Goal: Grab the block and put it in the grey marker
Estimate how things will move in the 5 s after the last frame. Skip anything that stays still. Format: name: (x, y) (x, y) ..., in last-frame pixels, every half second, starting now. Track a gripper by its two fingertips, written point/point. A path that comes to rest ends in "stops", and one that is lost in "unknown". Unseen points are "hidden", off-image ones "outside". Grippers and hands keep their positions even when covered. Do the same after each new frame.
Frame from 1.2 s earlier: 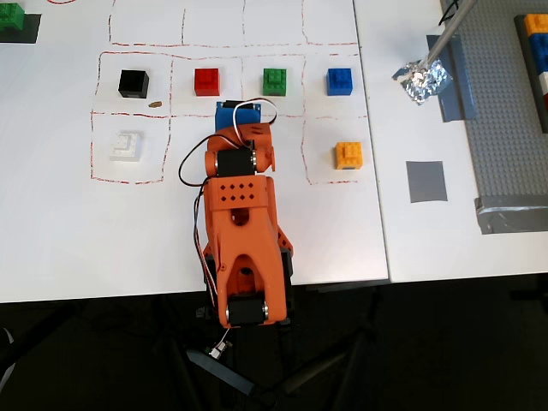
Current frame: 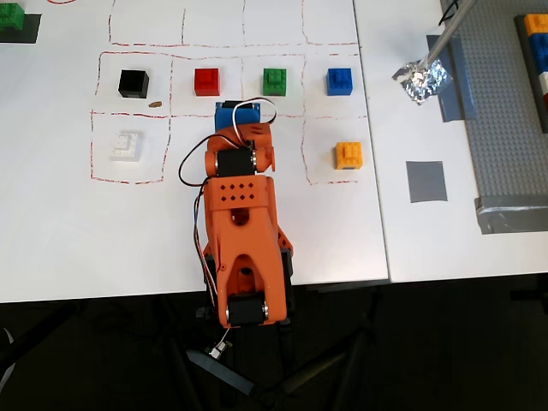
green block: (274, 82) (274, 82) hidden hidden hidden hidden hidden hidden hidden hidden (430, 186)
gripper: (235, 111)/(235, 111) (236, 121)/(236, 121) (252, 104)/(274, 102) (262, 93)/(305, 93) (266, 97)/(308, 97) (272, 94)/(294, 94) (275, 114)/(297, 114) (318, 125)/(343, 126) (374, 156)/(398, 157) (424, 180)/(449, 180) (429, 195)/(454, 194)

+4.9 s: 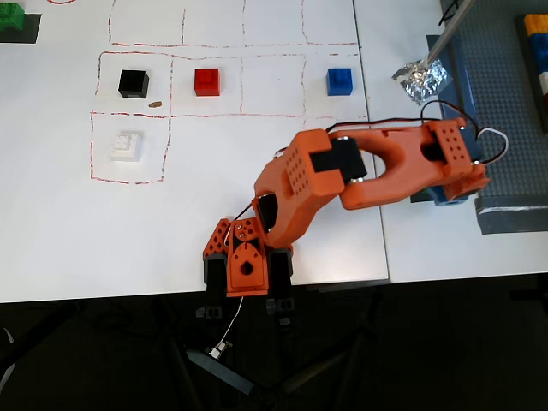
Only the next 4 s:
gripper: (429, 192)/(453, 191) (420, 200)/(449, 200) (399, 197)/(443, 202) (340, 135)/(386, 139) (263, 102)/(292, 100) (235, 98)/(235, 98) (233, 100)/(233, 100) (234, 106)/(234, 106) (236, 106)/(236, 106)

